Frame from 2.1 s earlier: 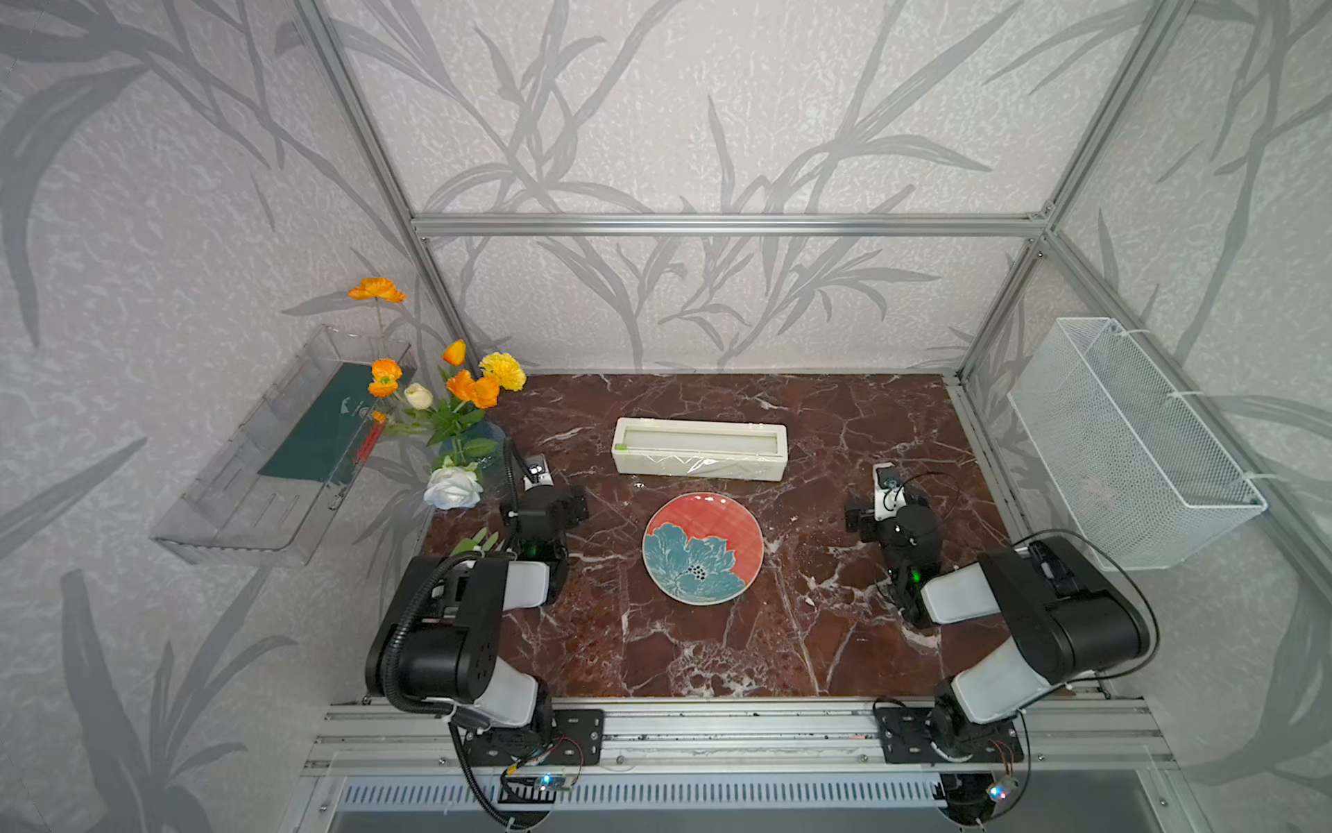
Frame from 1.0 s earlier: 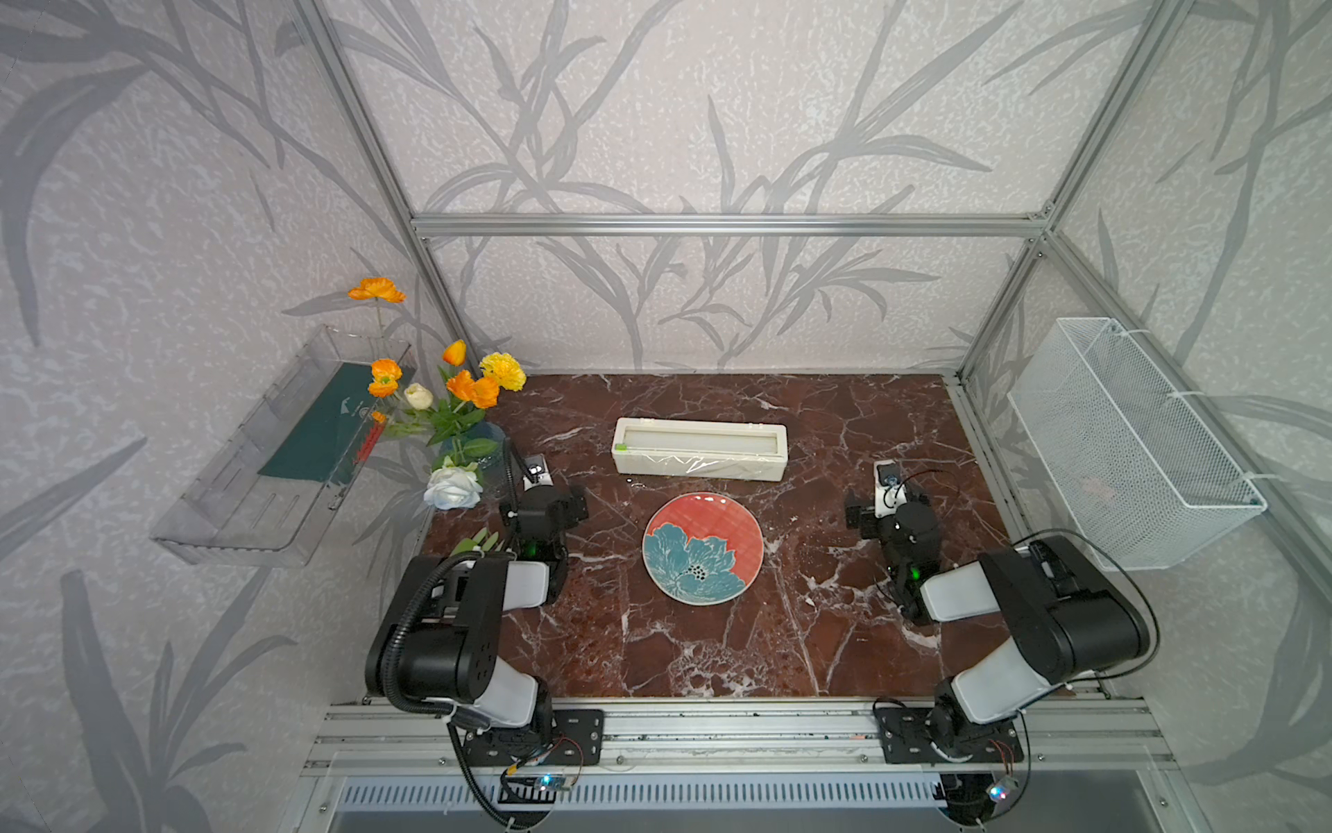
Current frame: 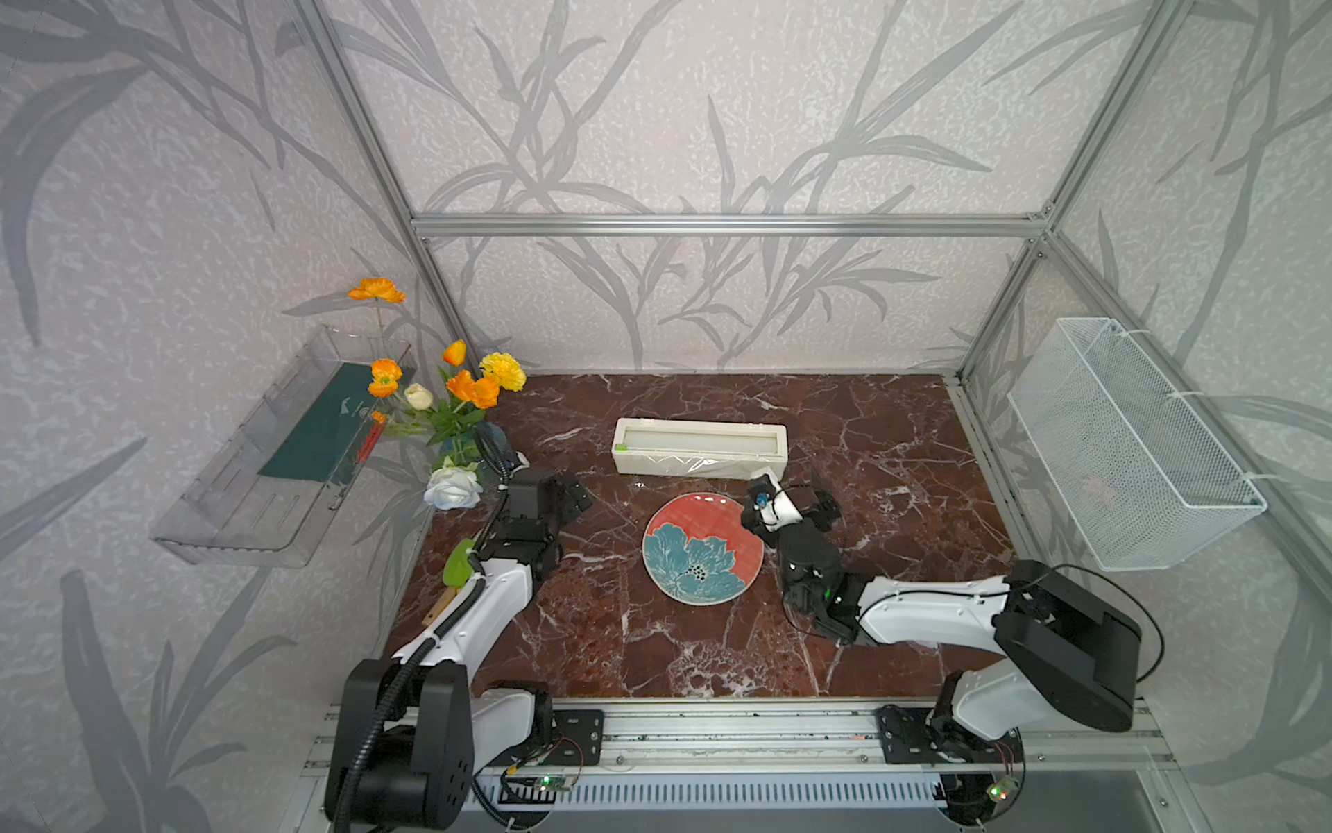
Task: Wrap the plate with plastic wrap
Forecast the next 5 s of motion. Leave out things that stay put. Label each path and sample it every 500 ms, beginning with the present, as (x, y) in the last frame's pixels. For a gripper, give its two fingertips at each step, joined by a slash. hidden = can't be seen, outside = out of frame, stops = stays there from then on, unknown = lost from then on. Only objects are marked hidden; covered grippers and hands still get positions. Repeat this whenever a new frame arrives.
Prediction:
robot's left gripper: (531, 507)/(575, 480) (592, 502)/(621, 481) (614, 484)/(636, 466) (627, 477)/(641, 462) (633, 473)/(634, 471) (640, 476)/(640, 476) (629, 484)/(634, 480) (633, 488)/(637, 486) (630, 491)/(644, 480) stops
robot's right gripper: (760, 486)/(814, 467) (750, 536)/(792, 517) (734, 541)/(770, 520) (725, 543)/(759, 521) (723, 539)/(757, 516) (742, 499)/(770, 499) (735, 482)/(755, 484) (732, 472)/(739, 473) (748, 481)/(749, 481) (751, 480)/(766, 483) (747, 472)/(760, 475)

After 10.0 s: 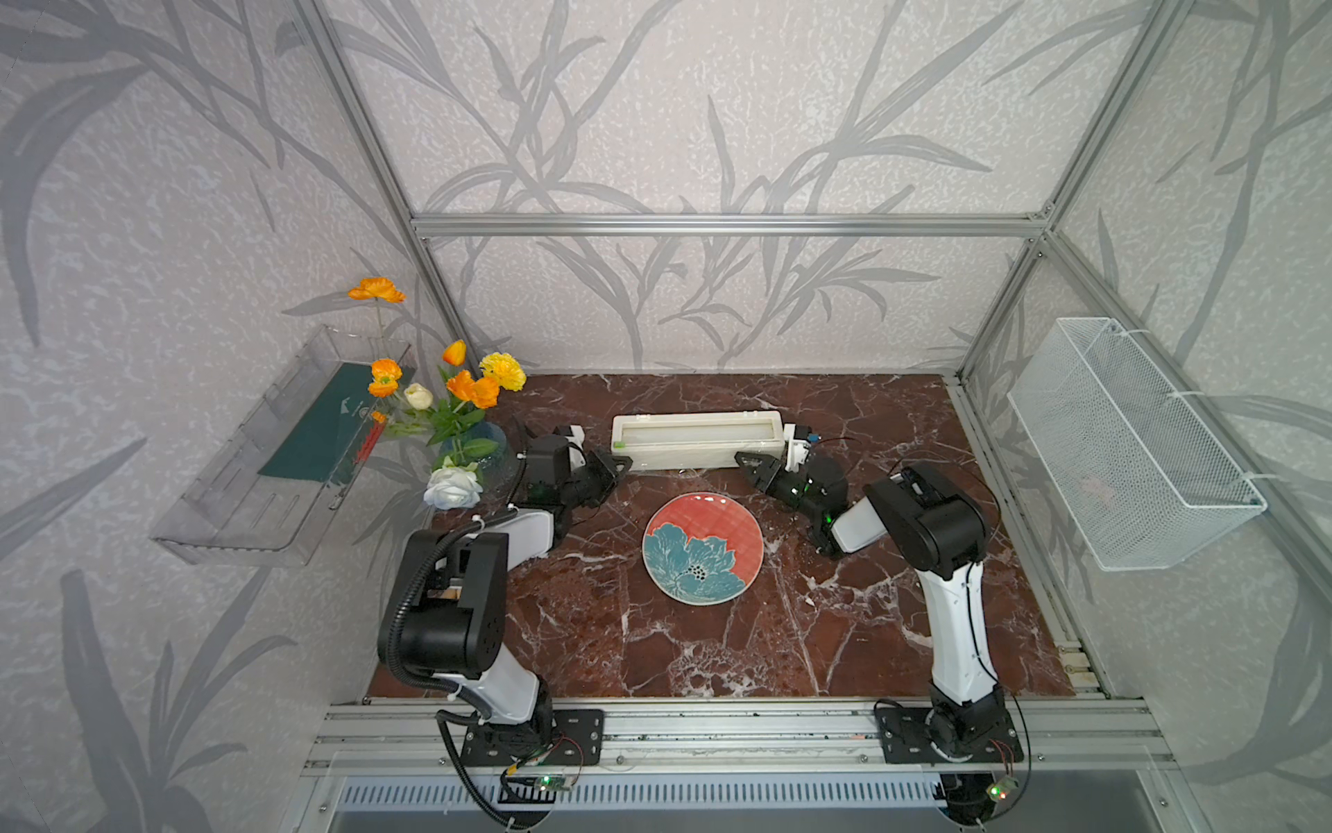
cream plastic wrap dispenser: (697, 441) (697, 440) (698, 443) (700, 446) (702, 449) (706, 453) (708, 457) (710, 460) (711, 465) (712, 471) (712, 477)
clear plastic wrap sheet: (695, 456) (694, 447) (692, 433) (692, 420) (694, 417) (699, 429) (703, 446) (706, 491) (706, 528) (706, 539) (706, 550)
robot's left gripper: (629, 461)/(629, 461) (629, 450)/(629, 449) (628, 408)/(628, 407) (626, 387)/(626, 386) (624, 384)/(624, 383) (623, 427)/(624, 426) (622, 421)/(622, 420) (626, 509)/(626, 509) (627, 573)/(627, 572) (623, 589)/(624, 588) (623, 597)/(624, 597)
robot's right gripper: (737, 455)/(745, 459) (750, 454)/(751, 454) (754, 418)/(755, 418) (754, 398)/(755, 399) (764, 395)/(764, 396) (776, 433)/(777, 434) (780, 429)/(781, 430) (777, 525)/(778, 525) (781, 579)/(782, 580) (773, 599)/(774, 600) (774, 603)/(775, 603)

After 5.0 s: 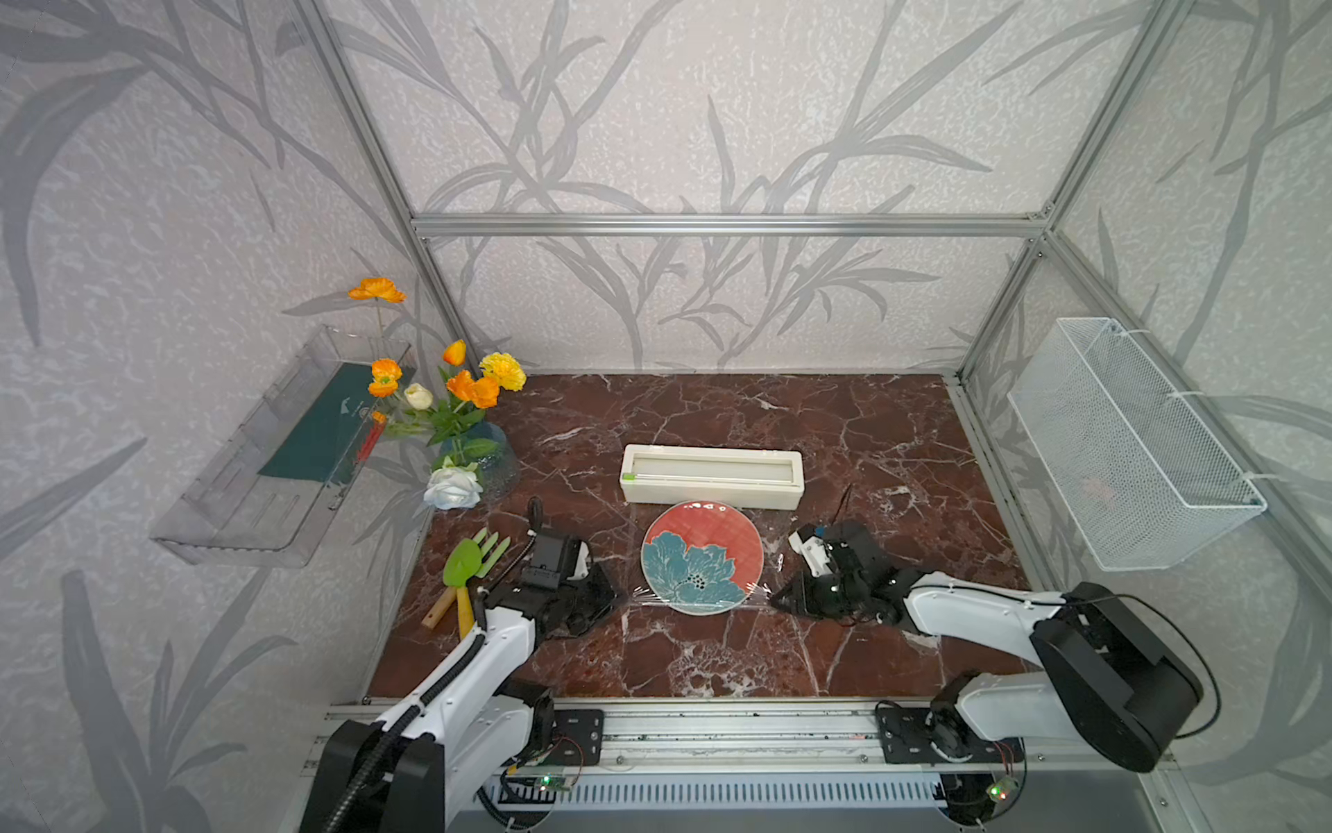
robot's left gripper: (623, 597)/(624, 597) (623, 599)/(624, 598) (623, 608)/(624, 607) (624, 610)/(624, 609) (623, 621)/(624, 621) (627, 616)/(628, 616) (629, 595)/(630, 595) (598, 590)/(614, 579) (633, 587)/(645, 577) (646, 592)/(653, 585) (651, 587)/(662, 577)
robot's right gripper: (774, 603)/(775, 603) (775, 604)/(777, 604) (779, 611)/(780, 612) (782, 613)/(783, 613) (781, 626)/(783, 626) (778, 621)/(779, 621) (753, 591)/(757, 592) (775, 593)/(791, 595) (742, 602)/(760, 609) (729, 587)/(741, 592) (730, 571)/(734, 575)

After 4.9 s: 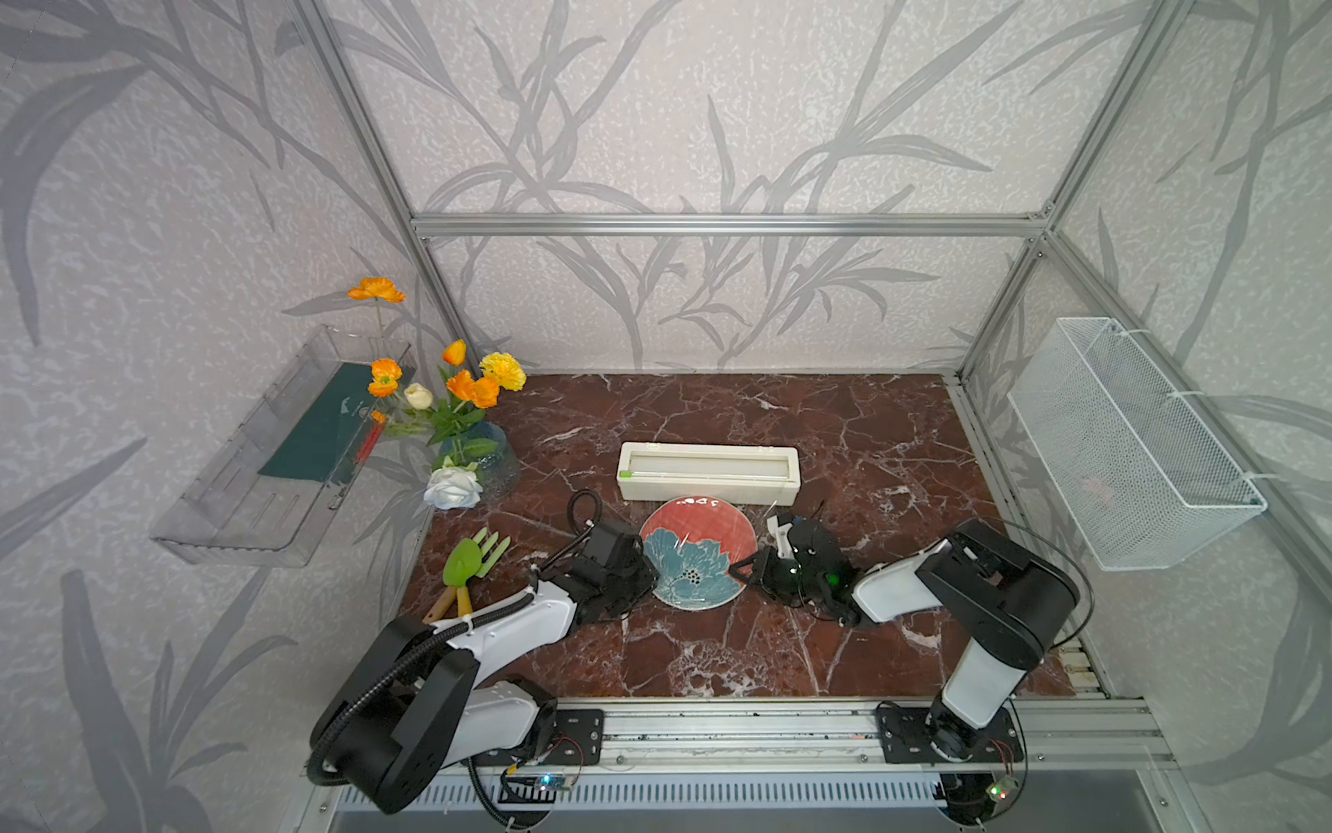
robot's left gripper: (653, 584)/(659, 578) (637, 588)/(661, 569) (652, 588)/(668, 573) (659, 574)/(668, 564) (659, 559)/(663, 554) (655, 574)/(662, 567) (637, 584)/(650, 571) (611, 543)/(631, 524) (628, 483)/(648, 467) (624, 466)/(643, 452) (616, 436)/(637, 423)
robot's right gripper: (729, 572)/(734, 575) (735, 565)/(737, 568) (736, 563)/(739, 566) (730, 556)/(733, 559) (727, 549)/(729, 553) (727, 554)/(729, 558) (730, 563)/(739, 576) (763, 538)/(780, 557) (754, 477)/(773, 494) (764, 471)/(787, 485) (774, 454)/(805, 461)

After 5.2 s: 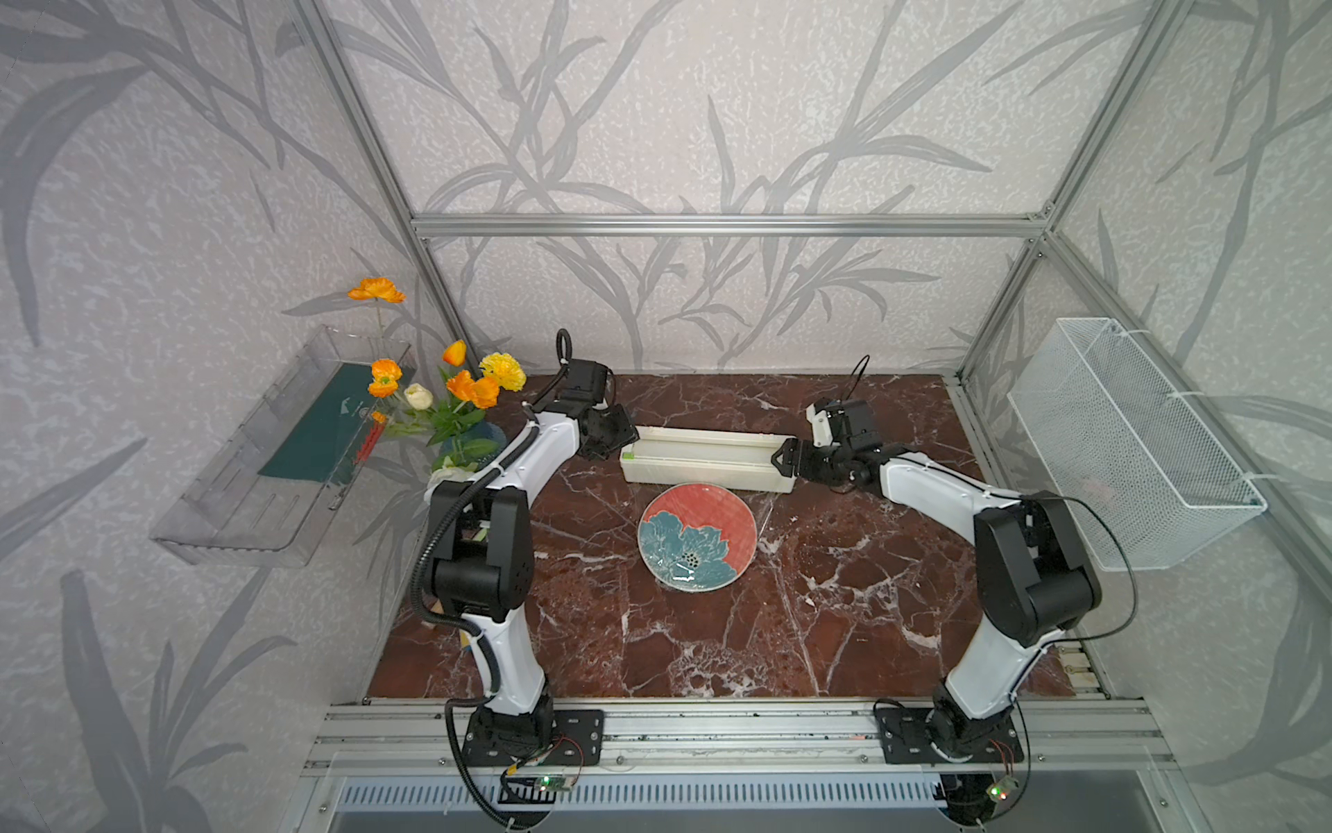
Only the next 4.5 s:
robot's left gripper: (614, 444)/(636, 432) (622, 448)/(643, 437) (630, 449)/(650, 437) (661, 454)/(681, 444) (663, 454)/(684, 445) (604, 461)/(627, 450) (614, 463)/(635, 453) (616, 461)/(636, 451) stops

